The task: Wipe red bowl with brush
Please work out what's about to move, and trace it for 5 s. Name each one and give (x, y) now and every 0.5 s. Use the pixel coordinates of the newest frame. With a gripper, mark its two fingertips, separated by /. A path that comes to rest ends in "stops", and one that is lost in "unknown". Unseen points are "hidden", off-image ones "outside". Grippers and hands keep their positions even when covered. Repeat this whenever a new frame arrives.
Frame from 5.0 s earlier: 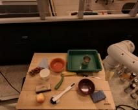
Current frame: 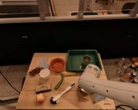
robot's right gripper: (94, 100)/(84, 85) (93, 99)/(84, 85) (93, 99)/(83, 85) (93, 99)/(83, 85) (87, 100)/(75, 86) (80, 102)/(68, 88) (76, 104)/(65, 89) (71, 104)/(61, 89) (67, 101)/(59, 87) (67, 98)/(61, 84) (69, 98)/(63, 83)

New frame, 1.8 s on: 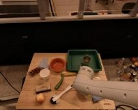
white dish brush with black bristles: (61, 95) (61, 95) (61, 95) (61, 95) (61, 95) (61, 95) (61, 95) (61, 93) (61, 91) (60, 89) (60, 87)
robot's right gripper: (91, 100)/(79, 85) (83, 101)/(71, 87) (77, 103)/(66, 89) (73, 104)/(63, 89) (69, 103)/(60, 88) (67, 99)/(60, 85) (68, 98)/(62, 83) (69, 98)/(64, 84) (70, 98)/(65, 86) (69, 95)/(67, 91) (70, 93)/(69, 92)

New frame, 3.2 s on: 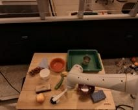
white dish brush with black bristles: (61, 95) (61, 92) (60, 90) (60, 88) (60, 86) (59, 83) (59, 81) (59, 79) (58, 77) (58, 75) (58, 72)
dark glossy bowl: (86, 87) (87, 87) (87, 87) (87, 87) (88, 87) (88, 87) (88, 87) (89, 87) stops
robot's right gripper: (69, 98)/(63, 83) (70, 99)/(64, 85) (69, 97)/(66, 88) (69, 94)/(69, 93) (70, 93)/(70, 92) (71, 91)/(70, 90) (70, 88)/(69, 87) (68, 85)/(68, 84) (67, 81)/(67, 80) (65, 75)/(64, 74) (64, 72)/(64, 71)

